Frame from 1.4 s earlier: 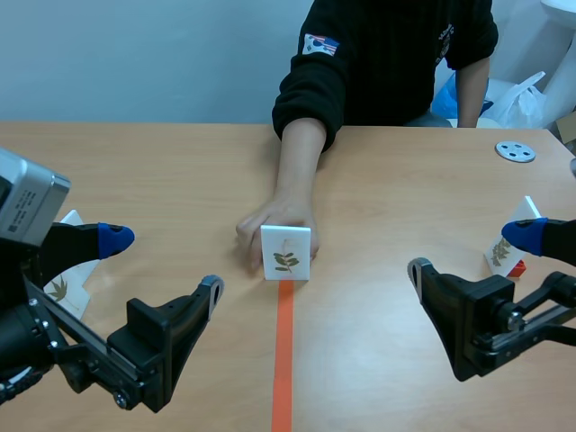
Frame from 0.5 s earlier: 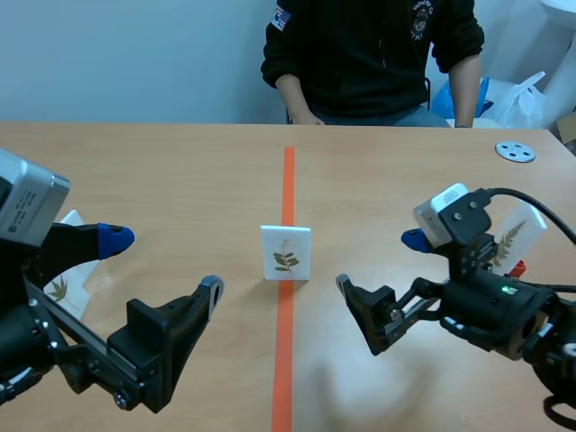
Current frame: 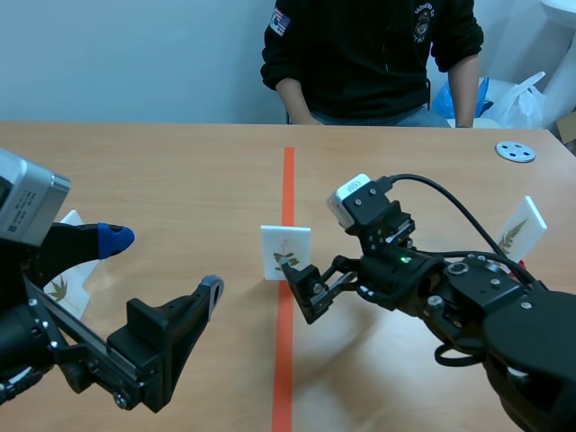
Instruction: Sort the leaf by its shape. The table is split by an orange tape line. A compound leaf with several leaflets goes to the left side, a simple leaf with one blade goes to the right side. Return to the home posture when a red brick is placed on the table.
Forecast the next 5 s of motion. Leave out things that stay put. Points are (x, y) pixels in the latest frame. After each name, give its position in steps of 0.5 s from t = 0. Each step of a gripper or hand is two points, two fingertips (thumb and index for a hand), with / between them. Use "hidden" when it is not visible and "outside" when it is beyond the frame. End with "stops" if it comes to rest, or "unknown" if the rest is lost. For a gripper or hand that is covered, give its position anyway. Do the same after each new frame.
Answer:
white card with broad-leaflet sprig: (286, 253) (283, 254) (279, 255) (287, 245) (301, 229) (417, 225) (534, 232) (537, 251) (524, 274) (528, 284) (524, 285)
hand on the left: (324, 127)/(311, 139) (324, 127)/(311, 139) (324, 127)/(311, 139) (324, 127)/(311, 139) (324, 127)/(311, 139) (324, 127)/(311, 139) (324, 127)/(311, 139) (324, 127)/(311, 139) (326, 128)/(314, 141) (334, 131)/(320, 145) (338, 132)/(324, 146)
hand on the right: outside outside outside outside outside outside outside (485, 121)/(491, 127) (448, 109)/(453, 114) (459, 120)/(466, 125) (473, 125)/(481, 130)
robot's right gripper: (294, 259)/(348, 221) (253, 275)/(304, 235) (266, 268)/(290, 249) (275, 264)/(281, 260) (307, 232)/(310, 229) (419, 227)/(424, 225) (537, 235)/(542, 234) (542, 253)/(546, 252) (529, 273)/(533, 273) (534, 280)/(545, 282) (502, 265)/outside

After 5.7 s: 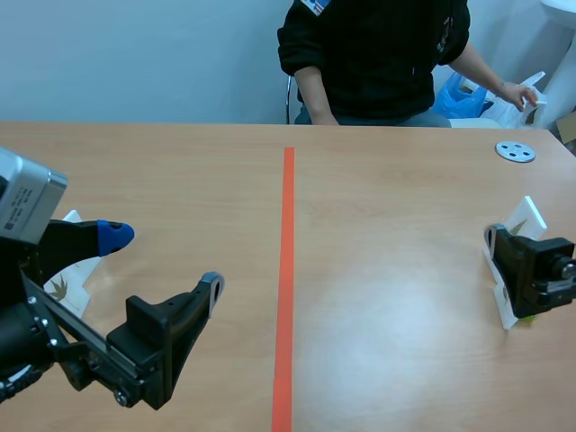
white card with dense fern frond: (532, 113) hidden (392, 129) hidden (294, 187) (281, 253) stops
hand on the left: (341, 132)/(328, 146) (352, 128)/(344, 142) (357, 127)/(349, 141) (342, 137)/(334, 152) (284, 191)/(271, 210) (298, 232)/(266, 249) (329, 192)/(267, 205) (326, 164)/(285, 178) (323, 137)/(303, 150) (322, 126)/(311, 139) (322, 126)/(311, 139)
hand on the right: (522, 110)/(536, 105) (458, 123)/(466, 126) (405, 124)/(411, 130) (386, 124)/(394, 129) outside outside outside outside outside outside outside
robot's right gripper: (504, 230)/outside (401, 240)/(482, 215) (385, 235)/(466, 208) (389, 256)/(468, 226) (389, 272)/(474, 237) (399, 263)/(487, 230) (399, 256)/(482, 227) (343, 267)/(406, 234) (283, 262)/(339, 226) (258, 263)/(312, 227) (266, 254)/(296, 234)

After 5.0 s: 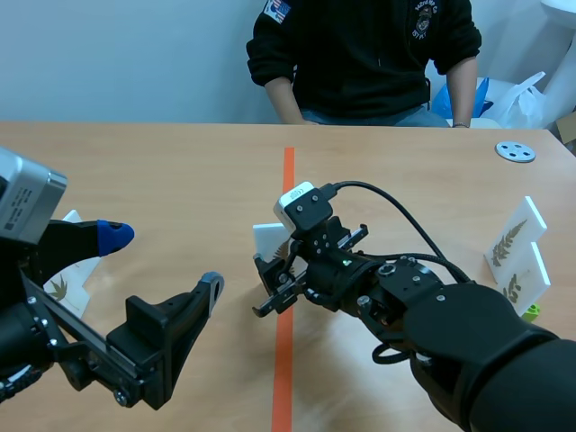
white card with dense fern frond: (281, 255) (281, 251) (283, 245) (311, 218) (394, 230) (507, 250) (517, 270) (517, 320) (511, 322) stops
red and green brick stack: hidden hidden hidden hidden hidden (471, 126) (443, 101) hidden (415, 112) stops
hand on the left: (322, 126)/(311, 139) (322, 126)/(311, 139) (322, 126)/(311, 139) (325, 127)/(312, 141) (336, 129)/(321, 144) (332, 128)/(319, 142) (412, 97)/(406, 112) (457, 88)/(464, 100) (434, 102)/(431, 117) (424, 108)/(418, 124) (424, 110)/(418, 124)
hand on the right: outside outside (460, 139)/(468, 146) (470, 93)/(476, 93) outside (464, 120)/(476, 121) (439, 88)/(449, 92) (442, 83)/(452, 88) (426, 85)/(425, 92) (426, 95)/(425, 101) (436, 110)/(441, 113)
robot's right gripper: (266, 254)/(296, 234) (277, 255)/(288, 247) (282, 248)/(285, 246) (311, 221)/(314, 218) (386, 230)/(390, 228) (496, 250)/(501, 249) (510, 272)/(515, 272) (513, 321)/(518, 321) (499, 319)/(541, 319) (477, 284)/(565, 281) (485, 260)/outside

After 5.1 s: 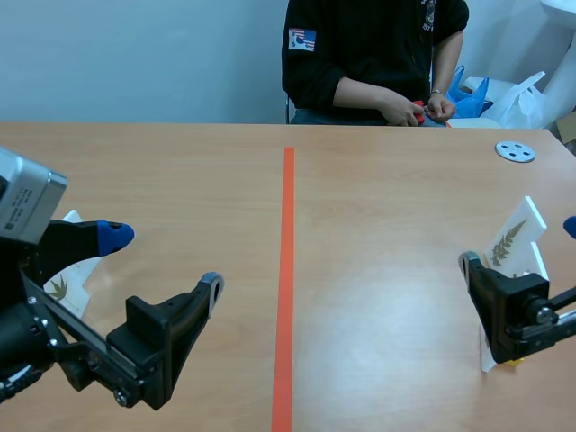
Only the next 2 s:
red and green brick stack: (412, 115) (411, 113) (320, 178) (296, 232) (283, 264)
hand on the left: (424, 111)/(418, 124) (422, 109)/(416, 124) (328, 163)/(301, 188) (299, 212)/(269, 240) (282, 242)/(249, 272)
robot's right gripper: (479, 257)/outside (387, 262)/(481, 221) (388, 252)/(484, 211) stops

